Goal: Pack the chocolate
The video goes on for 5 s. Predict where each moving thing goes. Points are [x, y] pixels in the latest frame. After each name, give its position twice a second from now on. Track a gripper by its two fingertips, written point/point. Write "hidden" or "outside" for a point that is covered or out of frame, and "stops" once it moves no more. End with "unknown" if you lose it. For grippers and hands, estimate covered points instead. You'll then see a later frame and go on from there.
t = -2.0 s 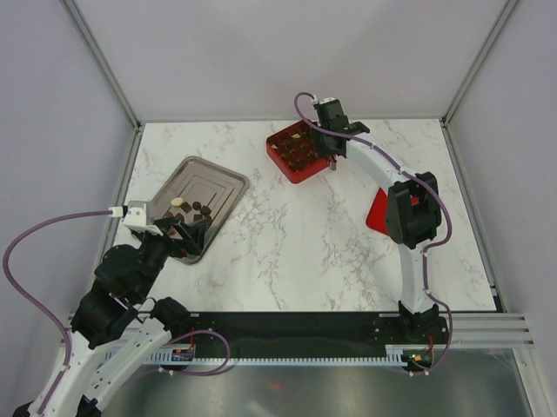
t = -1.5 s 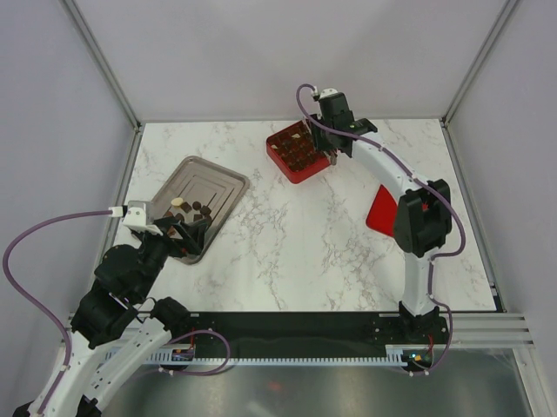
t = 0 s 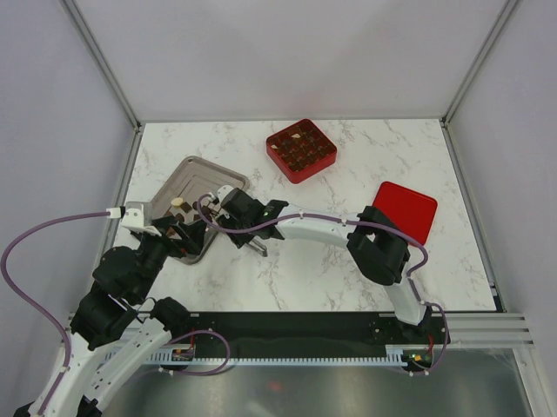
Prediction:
metal tongs: [236, 235] [241, 220] [267, 191] [306, 158] [314, 155] [311, 154] [286, 167] [248, 207] [237, 223] [241, 215] [271, 166]
dark chocolate piece: [207, 218] [215, 201] [244, 171] [291, 138] [304, 136] [304, 136] hidden [304, 136] [304, 136] [304, 136] hidden
dark square chocolate: [205, 210] [205, 210] [205, 210] [205, 210] [205, 210] [205, 210] [205, 210] [205, 210] [206, 210] [212, 199] [246, 142]
robot's right gripper: [233, 240]/[242, 232] [234, 235]/[241, 228] [260, 188]/[267, 183] [308, 155]/[316, 153] [310, 157]/[319, 155] [311, 157]/[321, 153] [268, 172]/[277, 166] [235, 216]/[243, 207] [232, 230]/[239, 221] [237, 221]/[243, 215] [278, 164]/[285, 161]

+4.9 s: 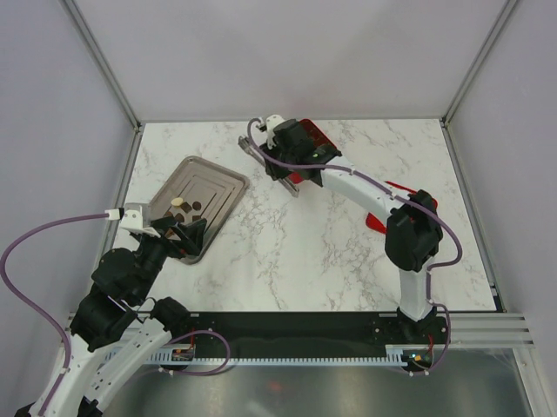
metal tongs: [269, 166] [284, 164] [299, 163] [306, 161] [283, 165] [246, 199] [229, 211] [238, 198] [247, 185] [288, 169] [301, 165]
dark square chocolate: [244, 142] [262, 142] [281, 142] [293, 142] hidden hidden [293, 142] stops
dark round chocolate: [197, 206] [197, 206] [197, 206] [197, 206] [197, 206] [197, 206] [200, 200] [210, 184] [220, 168] [267, 147] [283, 145]
robot's right gripper: [269, 171]/[275, 167] [306, 157]/[314, 154] [307, 166]/[316, 163] [305, 164]/[316, 160] [272, 170]/[282, 165] [232, 219]/[241, 211] [223, 221]/[231, 213] [226, 219]/[232, 213] [241, 194]/[247, 189] [297, 167]/[304, 165] [298, 170]/[308, 167]

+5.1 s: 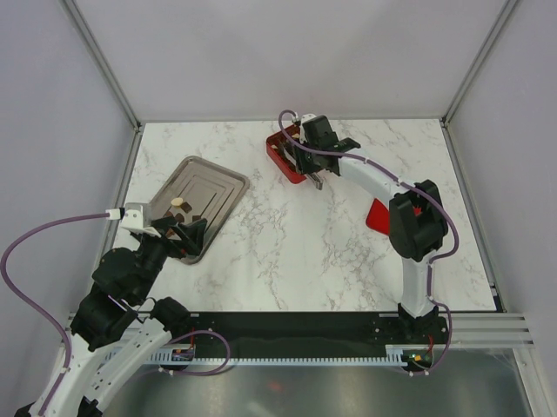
metal tongs: [301, 166] [287, 160] [234, 208] [230, 227] [228, 229] [232, 224] [237, 219] [243, 217] [254, 211] [297, 163] [304, 168]
dark chocolate piece: [197, 218] [197, 218] [197, 218] [197, 218] [197, 218] [204, 215] [212, 213] [217, 211] [225, 200] [276, 141] [285, 146]
robot's right gripper: [298, 169]/[308, 166] [284, 163]/[294, 159] [230, 220]/[238, 211] [227, 235]/[236, 224] [224, 233]/[231, 224] [242, 202]/[248, 197] [245, 202]/[254, 193] [243, 224]/[252, 213] [248, 220]/[254, 213] [300, 163]/[307, 160] [302, 172]/[310, 169]

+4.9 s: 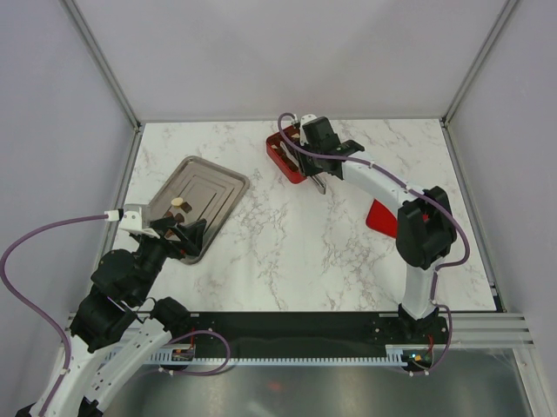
metal tongs: [304, 168] [305, 171] [282, 169] [228, 219] [223, 236] [224, 233] [275, 174] [306, 167] [315, 166] [312, 163] [269, 180]
light brown chocolate: hidden hidden hidden hidden hidden hidden [252, 154] [289, 147] [300, 150] [299, 157] hidden
robot's right gripper: [302, 170]/[309, 167] [301, 175]/[312, 172] [277, 174]/[287, 169] [225, 228]/[235, 218] [219, 246]/[228, 235] [224, 237]/[230, 230] [285, 168]/[292, 165] [311, 165]/[318, 163] [311, 168]/[321, 166] [309, 164]/[320, 161] [251, 183]/[262, 176]

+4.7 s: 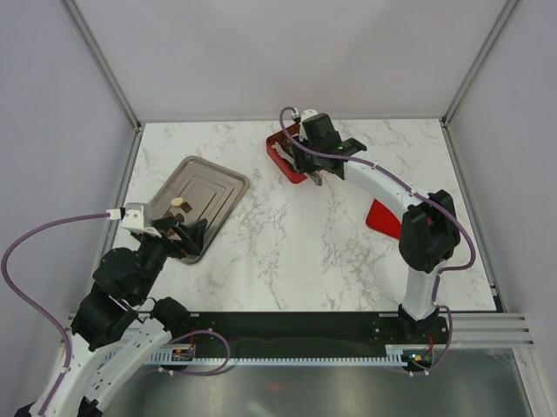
metal tongs: [298, 163] [242, 195] [218, 214] [214, 218] [246, 193] [287, 161] [322, 160] [323, 160] [320, 160] [281, 176] [226, 207]
brown rectangular chocolate: [186, 207] [186, 207] [186, 207] [186, 205] [221, 176] [266, 139] [310, 137] [311, 141] [311, 144] hidden [311, 146]
robot's right gripper: [294, 167]/[305, 163] [232, 200]/[242, 191] [213, 224]/[222, 214] [212, 222]/[219, 215] [225, 213]/[231, 208] [287, 163]/[294, 161] [320, 161]/[328, 160] [319, 166]/[329, 165] [316, 162]/[328, 161] [261, 170]/[271, 165] [225, 214]/[233, 206]

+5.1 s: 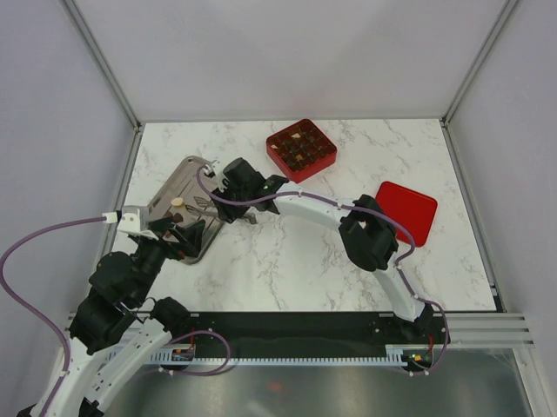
metal tongs: [221, 211] [212, 212] [208, 211] [211, 209] [246, 183] [303, 152] [330, 155] [329, 156] [328, 157] [285, 166] [223, 202]
round white chocolate: [177, 202] [177, 201] [177, 201] [181, 198] [220, 164] [286, 128] [319, 131] hidden hidden [320, 147] [320, 147]
robot's right gripper: [221, 218]/[229, 209] [212, 219]/[220, 210] [207, 218]/[215, 209] [209, 217]/[215, 211] [235, 187]/[241, 183] [317, 150]/[325, 148] [328, 158]/[335, 157] [326, 163]/[336, 162] [325, 158]/[336, 156] [293, 158]/[303, 154] [222, 208]/[230, 199]

